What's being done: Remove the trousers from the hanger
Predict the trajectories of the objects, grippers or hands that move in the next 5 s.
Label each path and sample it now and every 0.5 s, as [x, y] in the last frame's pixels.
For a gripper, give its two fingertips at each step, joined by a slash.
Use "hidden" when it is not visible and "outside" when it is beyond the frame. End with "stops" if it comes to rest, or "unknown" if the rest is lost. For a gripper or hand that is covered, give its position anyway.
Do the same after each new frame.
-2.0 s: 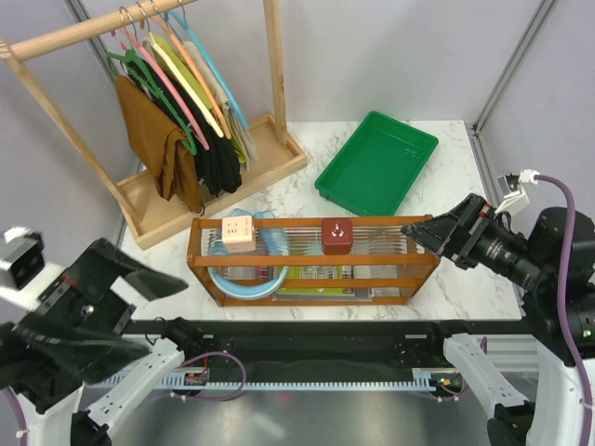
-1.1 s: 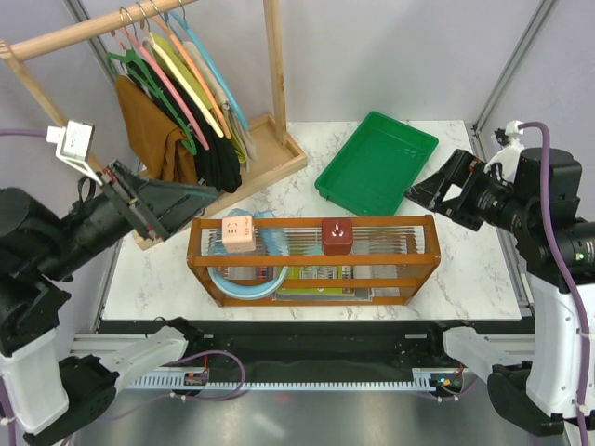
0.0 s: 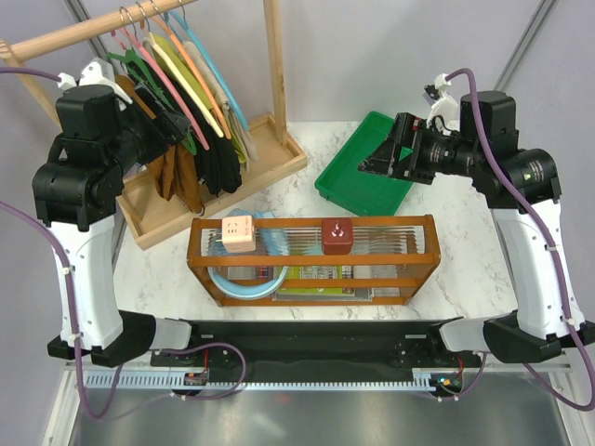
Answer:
brown trousers: [160, 144] [160, 144] [160, 144] [160, 144] [160, 145] [160, 151] [159, 157] [158, 152] [151, 155] [147, 158] [145, 165]
green hanger: [151, 91] [151, 91] [151, 91] [152, 91] [151, 92] [145, 94] [140, 95] [138, 90] [129, 95] [120, 97] [115, 115]
robot's left gripper: [163, 138]/[187, 121] [144, 110]/[155, 96] [144, 92]/[149, 82] [146, 83]/[152, 73] [153, 76]/[155, 72] [141, 80]/[144, 77] [134, 81]/[137, 78] [128, 73]/[130, 70] [112, 69]/[115, 65] [101, 61]/[104, 58] [101, 77]/[104, 75]
robot's right gripper: [360, 166]/[385, 172] [349, 168]/[372, 172] [351, 167]/[374, 170] [352, 166]/[375, 168] [352, 165]/[374, 167] [352, 165]/[373, 167] [350, 167]/[372, 169] [350, 169]/[371, 171] stops

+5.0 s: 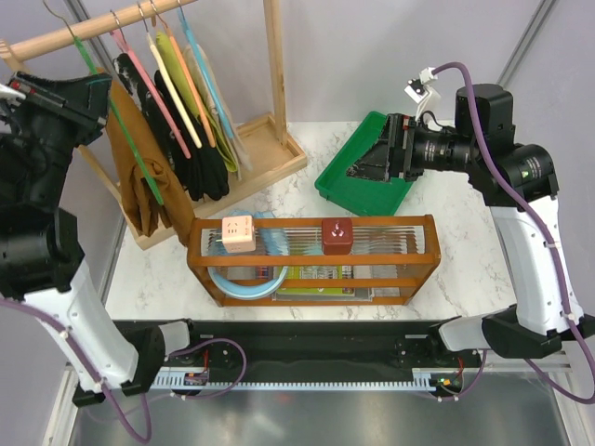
brown trousers: [146, 164] [126, 165] [126, 151] [92, 130] [81, 134] [71, 145] [76, 149] [73, 154] stops
green hanger: [116, 113] [94, 132] [87, 122] [66, 111] [54, 119] [36, 132] [24, 153] [30, 149] [32, 153] [35, 153] [29, 161]
robot's left gripper: [100, 77]/[104, 75] [79, 93]/[83, 91] [70, 83]/[74, 81] [34, 48]/[38, 47] outside outside outside outside outside outside outside
robot's right gripper: [348, 171]/[368, 170] [340, 174]/[359, 171] [286, 191]/[308, 177] [244, 199]/[266, 175] [186, 241]/[210, 193] [138, 229]/[170, 184] [111, 227]/[144, 182] [101, 220]/[138, 176] [96, 225]/[133, 179] [103, 254]/[136, 205] [114, 226]/[148, 186]

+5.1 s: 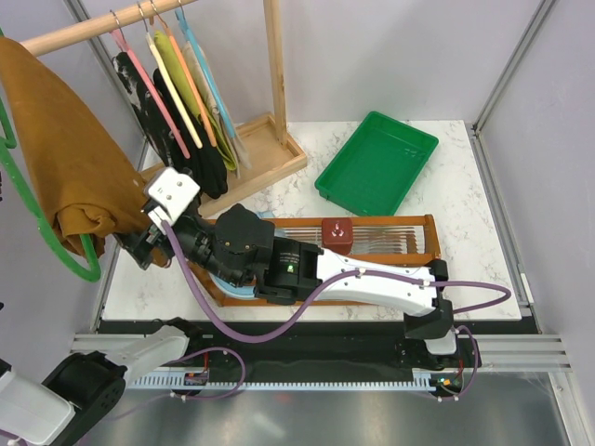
brown trousers: [74, 158] [74, 160] [75, 165] [76, 168] [73, 171] [76, 175] [82, 180] [88, 185] [86, 186] [71, 202] [52, 215]
green hanger: [28, 163] [27, 164] [23, 170] [21, 173] [19, 174] [18, 175] [16, 178] [14, 180] [7, 186] [2, 202] [0, 218]
robot's right gripper: [112, 225]/[145, 186] [105, 225]/[140, 185] [100, 228]/[136, 186] [100, 221]/[135, 182] [93, 204]/[119, 176] [93, 202]/[124, 170] [102, 195]/[124, 172] [110, 160]/[110, 160] [113, 157]/[113, 157] [100, 197]/[114, 182] [80, 247]/[109, 204]

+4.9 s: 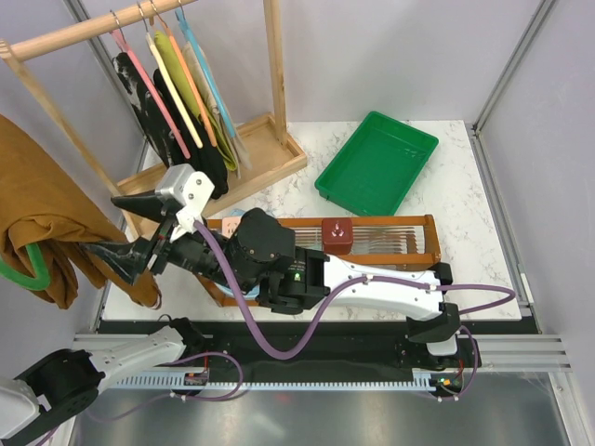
brown trousers: [52, 216] [50, 213] [51, 204] [51, 206] [52, 206] [50, 201] [56, 200] [75, 197] [91, 192] [123, 169] [172, 125]
green hanger: [0, 218] [0, 218] [0, 209] [0, 211] [0, 214] [0, 211] [2, 200] [5, 200] [14, 190] [42, 162] [88, 116]
robot's left gripper: outside outside outside outside outside outside outside outside outside outside [68, 118]/[67, 116]
robot's right gripper: [82, 242]/[111, 201] [67, 276]/[99, 225] [69, 259]/[101, 219] [75, 257]/[106, 220] [79, 255]/[110, 217] [73, 243]/[101, 211] [93, 218]/[93, 218] [104, 195]/[104, 195] [106, 174]/[106, 174] [125, 139]/[125, 139] [195, 74]/[195, 74]

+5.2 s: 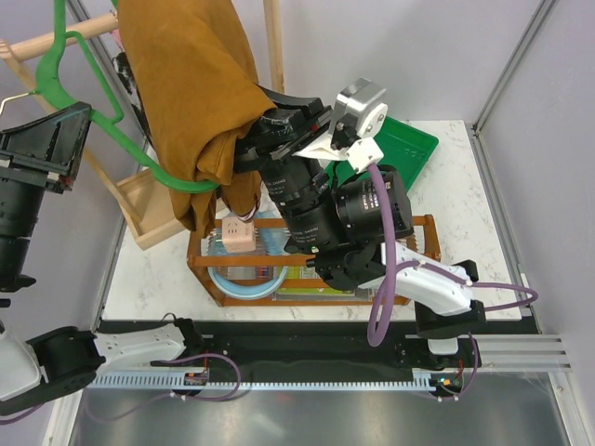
brown trousers: [195, 104] [202, 109] [199, 111] [206, 106] [304, 93] [428, 80] [382, 89] [389, 95] [374, 130] [361, 153] [361, 153]
green hanger: [110, 93] [130, 117] [109, 127] [85, 125] [90, 148] [84, 184] [78, 176] [87, 172] [104, 169] [102, 175] [79, 182]
robot's left gripper: [91, 104]/[91, 102] [114, 117]/[115, 115] [94, 150]/[95, 149] [74, 159]/[75, 158] [72, 158]/[73, 158] [37, 161]/[37, 161] [34, 152]/[34, 152] [43, 148]/[43, 148] [63, 144]/[63, 144] [78, 156]/[78, 156] [47, 164]/[47, 164]
robot's right gripper: [208, 59]/[208, 59] [212, 57]/[212, 57] [248, 35]/[248, 35] outside outside outside outside [425, 34]/[425, 34] [401, 75]/[413, 78] [380, 78]/[408, 84] [335, 92]/[364, 96]

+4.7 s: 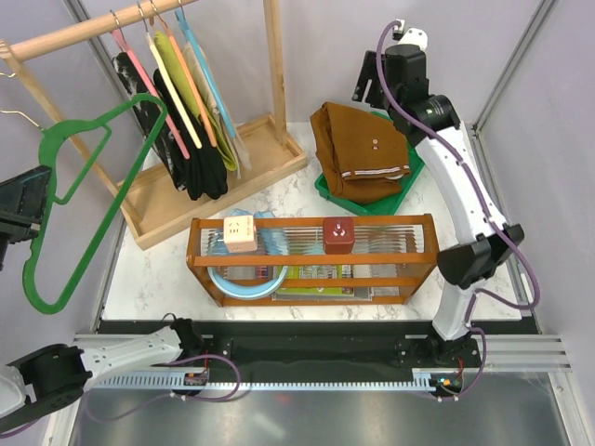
green hanger: [82, 186] [77, 178] [111, 155] [112, 125] [99, 103] [95, 97] [95, 107] [100, 109] [98, 107] [95, 110] [91, 111]
robot's left gripper: [49, 165]/[49, 165] [50, 158]/[50, 158] [118, 119]/[118, 119] [100, 92]/[100, 92] [91, 81]/[91, 81] [81, 83]/[81, 83] [83, 94]/[83, 94] [93, 113]/[116, 103] [119, 122]/[151, 109] [175, 153]/[194, 147] [214, 208]/[207, 218]
robot's right gripper: [358, 87]/[386, 92] [338, 99]/[367, 102] [348, 117]/[377, 118] [339, 130]/[367, 128] [336, 133]/[363, 132] [327, 132]/[353, 132] [323, 134]/[348, 134] [324, 141]/[349, 141] [340, 155]/[367, 156] [366, 171]/[396, 178] [389, 185]/[413, 201]

